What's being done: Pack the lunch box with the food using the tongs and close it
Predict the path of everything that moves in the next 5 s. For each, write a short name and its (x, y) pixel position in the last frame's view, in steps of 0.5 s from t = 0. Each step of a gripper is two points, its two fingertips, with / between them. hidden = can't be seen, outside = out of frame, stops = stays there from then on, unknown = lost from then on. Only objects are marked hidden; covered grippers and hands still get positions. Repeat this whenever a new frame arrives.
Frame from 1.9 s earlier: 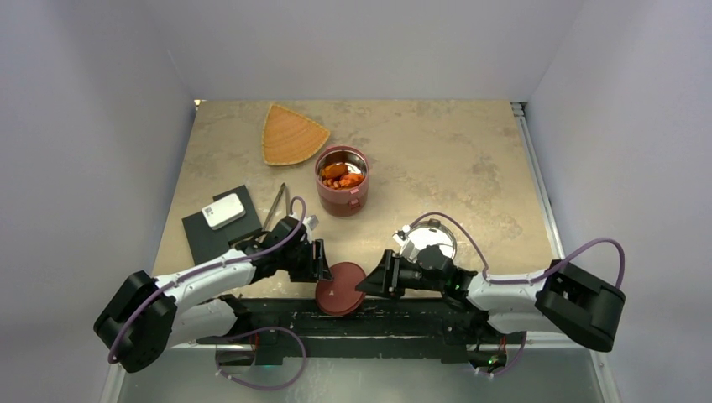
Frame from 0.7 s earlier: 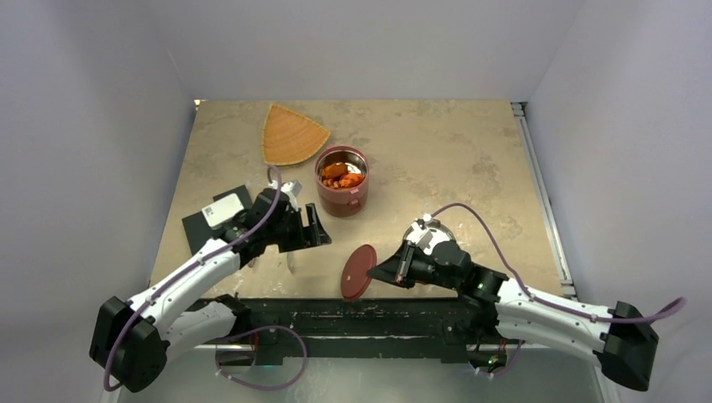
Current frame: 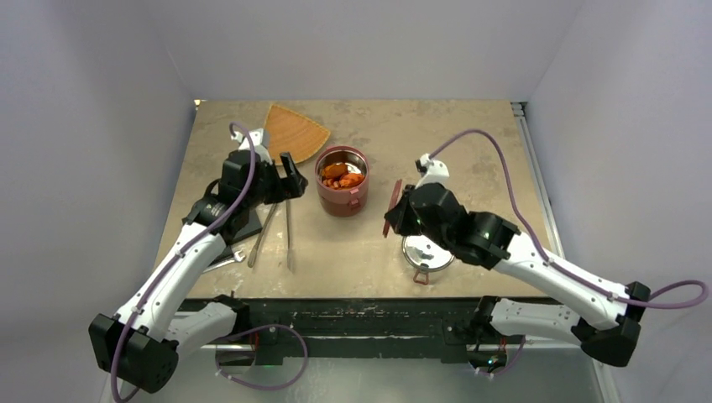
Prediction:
round dark red inner lid: (393, 207) (377, 155) (354, 150) (343, 151) (341, 158) (340, 163) stops
robot's left gripper: (278, 185)/(306, 180) (277, 138)/(307, 135) (262, 141)/(295, 140) (250, 143)/(284, 140) (239, 143)/(272, 138) (239, 143)/(272, 138) (241, 143)/(273, 138) (256, 152)/(284, 149) (290, 163)/(304, 162) (310, 167)/(317, 167) (311, 168)/(320, 168)
robot's right gripper: (389, 214)/(389, 214) (366, 159)/(367, 159) (348, 158)/(348, 158) (345, 168)/(346, 168) (330, 176)/(331, 175) (323, 182)/(324, 180) (321, 191)/(330, 179) (322, 176)/(343, 158) (356, 165)/(382, 153) (372, 160)/(398, 151) (373, 163)/(399, 155)

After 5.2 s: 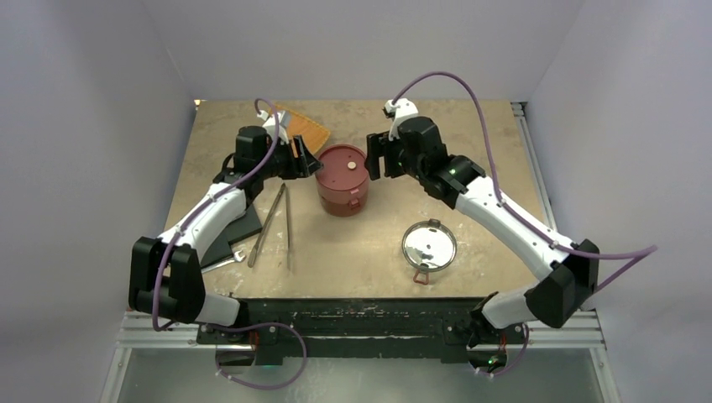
round dark red inner lid: (342, 167) (342, 167) (343, 167) (345, 168) (349, 174) (349, 180) (346, 181) stops
dark red cylindrical lunch box: (342, 180) (342, 180) (343, 180) (345, 182) (349, 187) (348, 192) (346, 194) stops
robot's left gripper: (308, 165)/(322, 165) (316, 167)/(332, 168) (317, 167)/(333, 168) (321, 169)/(334, 170) (329, 186)/(342, 187) (326, 203)/(344, 207) (313, 190)/(337, 196) (307, 187)/(334, 193) (305, 189)/(333, 194) (309, 192)/(335, 194) (308, 188)/(337, 190)
robot's right gripper: (367, 162)/(393, 155) (355, 169)/(380, 162) (358, 174)/(378, 170) (357, 173)/(369, 170) (355, 167)/(366, 159) (344, 175)/(354, 163) (352, 170)/(371, 154) (357, 178)/(383, 168) (347, 194)/(375, 184) (345, 197)/(371, 193) (345, 196)/(372, 193)

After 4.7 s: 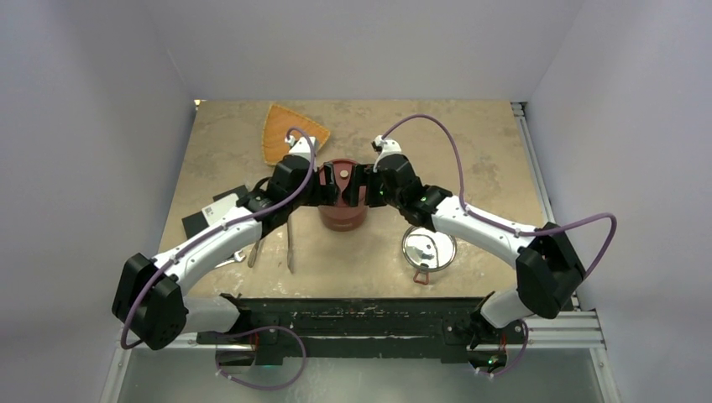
clear outer lid with clasps: (428, 247) (428, 247) (428, 247) (428, 247) (428, 247) (428, 247) (428, 247) (428, 246) (423, 233) (421, 197) (399, 166)
robot's left gripper: (311, 190)/(337, 191) (300, 185)/(331, 188) (304, 181)/(331, 186) (305, 180)/(333, 185) (293, 150)/(324, 154) (289, 154)/(319, 158) (291, 154)/(321, 158) (293, 153)/(322, 157) (294, 156)/(324, 159) (321, 159)/(344, 174) (389, 180)/(407, 209)
robot's right gripper: (344, 196)/(370, 193) (350, 198)/(378, 194) (347, 197)/(374, 192) (345, 197)/(371, 194) (379, 182)/(410, 180) (436, 203)/(466, 215) (442, 224)/(463, 243) (436, 237)/(450, 252) (438, 237)/(441, 240) (442, 194)/(445, 197) (431, 154)/(435, 157)

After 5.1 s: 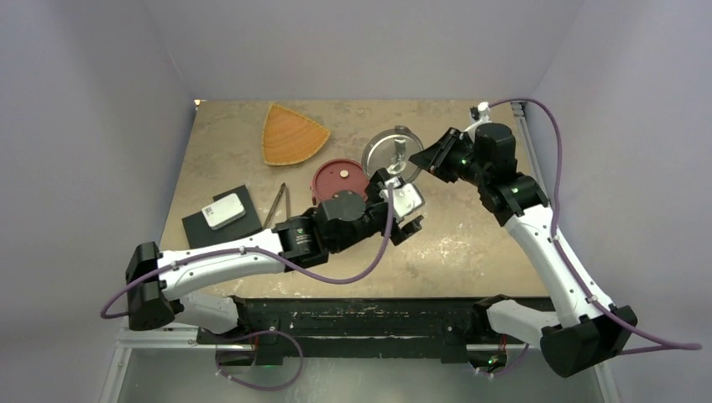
clear outer lid with clasps: (393, 157) (394, 156) (395, 157) (385, 154) (367, 155) (361, 161) (369, 170) (366, 175) (368, 180) (376, 182) (368, 178)
robot's left gripper: (402, 183)/(422, 214) (400, 175)/(415, 192) (405, 182)/(407, 184) (391, 166)/(395, 169) (372, 161)/(375, 162) (360, 160)/(362, 160) (363, 167)/(364, 167) (362, 168)/(363, 167) (351, 162)/(357, 160) (315, 142)/(331, 141) (296, 142)/(317, 142)
robot's right gripper: (414, 157)/(418, 159) (414, 153)/(418, 155) (412, 156)/(416, 158) (416, 133)/(429, 142) (417, 139)/(439, 135) (397, 189)/(416, 158) (375, 192)/(392, 162) (371, 183)/(380, 166) (372, 183)/(377, 173) (378, 164)/(379, 163) (373, 151)/(373, 150)

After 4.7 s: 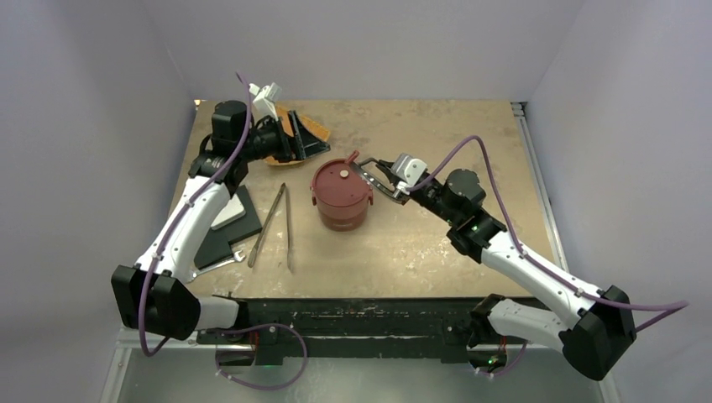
clear outer lid with clasps: (376, 180) (362, 176) (348, 173) (342, 175) (338, 179) (339, 179) (339, 178) (340, 177) (340, 176) (342, 179) (345, 186)
robot's left gripper: (312, 147)/(328, 146) (274, 149)/(299, 147) (244, 161)/(273, 156) (241, 160)/(271, 155) (239, 161)/(268, 155) (242, 162)/(271, 157) (243, 162)/(272, 157) (243, 162)/(272, 157) (243, 162)/(272, 157) (244, 162)/(273, 158) (261, 157)/(287, 157)
robot's right gripper: (377, 162)/(378, 161) (362, 154)/(363, 153) (346, 159)/(347, 158) (341, 159)/(341, 158) (332, 166)/(332, 165) (333, 169)/(333, 167) (331, 171)/(332, 165) (337, 172)/(339, 161) (340, 169)/(347, 153) (338, 177)/(343, 160) (333, 181)/(337, 167)

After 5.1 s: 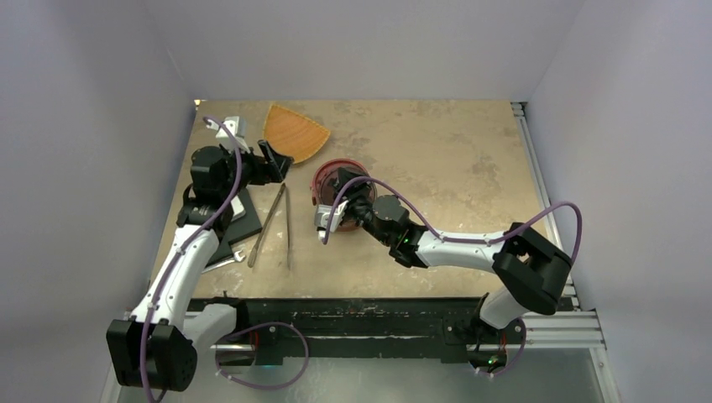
clear outer lid with clasps: (345, 187) (348, 186) (347, 187) (346, 187) (342, 184) (336, 176) (336, 174) (335, 174) (336, 175) stops
robot's left gripper: (267, 157)/(292, 158) (311, 164)/(328, 172) (313, 165)/(324, 169) (313, 166)/(326, 172) (321, 171)/(323, 171) (307, 161)/(309, 161) (296, 164)/(298, 163) (299, 163)/(300, 162) (300, 165)/(301, 164) (301, 166)/(303, 165) (304, 170)/(305, 169)
robot's right gripper: (334, 181)/(337, 169) (333, 180)/(336, 170) (333, 179)/(335, 171) (333, 179)/(335, 171) (333, 179)/(335, 171) (337, 174)/(344, 160) (345, 164)/(361, 150) (362, 155)/(374, 154) (360, 176)/(369, 176) (366, 173)/(374, 174) (368, 172)/(375, 172)

